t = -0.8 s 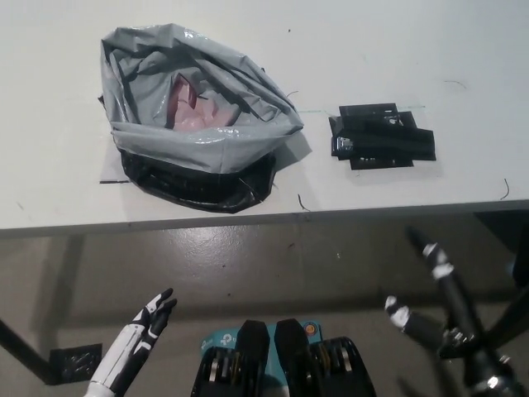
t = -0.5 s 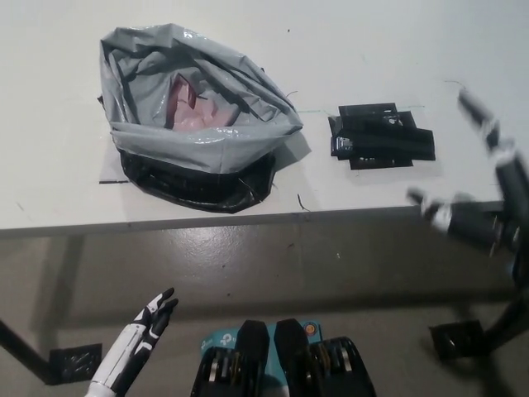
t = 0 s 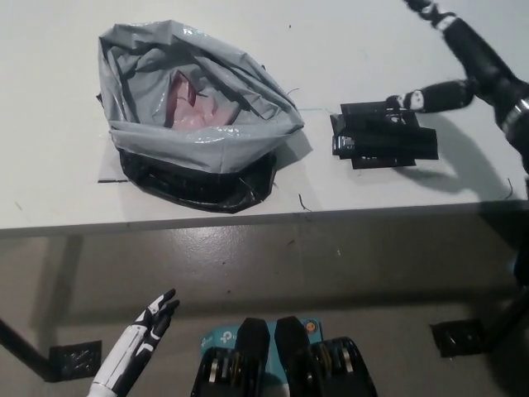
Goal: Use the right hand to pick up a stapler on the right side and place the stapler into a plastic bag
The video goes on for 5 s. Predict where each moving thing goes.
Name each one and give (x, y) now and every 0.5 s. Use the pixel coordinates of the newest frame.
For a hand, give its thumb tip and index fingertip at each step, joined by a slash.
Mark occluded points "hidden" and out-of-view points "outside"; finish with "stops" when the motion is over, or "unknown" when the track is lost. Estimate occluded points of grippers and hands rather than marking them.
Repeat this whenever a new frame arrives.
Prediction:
black stapler: (384, 141) (384, 141) (384, 141) (385, 140) (385, 136) (388, 121) (392, 115) (341, 63) (240, 18) (169, 45) (172, 86)
left hand: (171, 309)/(174, 290) (173, 315)/(178, 291) (175, 318)/(180, 292) (177, 318)/(182, 291) (179, 315)/(184, 289) (180, 312)/(186, 285) (180, 312)/(186, 285) (181, 313)/(187, 286) (182, 313)/(188, 286) (185, 314)/(190, 286) (188, 313)/(193, 283)
right hand: (386, 103)/(398, 0) (375, 128)/(373, 47) (371, 151)/(361, 87) (375, 160)/(371, 107) (374, 145)/(383, 106) (378, 122)/(394, 92) (384, 103)/(403, 87) (337, 49)/(356, 44) (240, 3)/(260, 0) (162, 29)/(186, 7) (154, 66)/(171, 14)

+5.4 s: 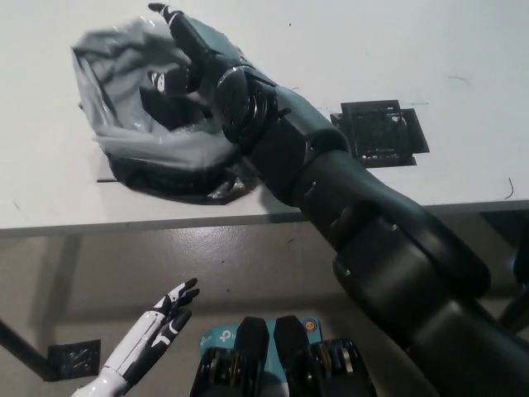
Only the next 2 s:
right hand: (151, 76)/(150, 6) (177, 104)/(164, 29) (205, 25)/(222, 7) (271, 47)/(295, 0) (349, 149)/(368, 54)

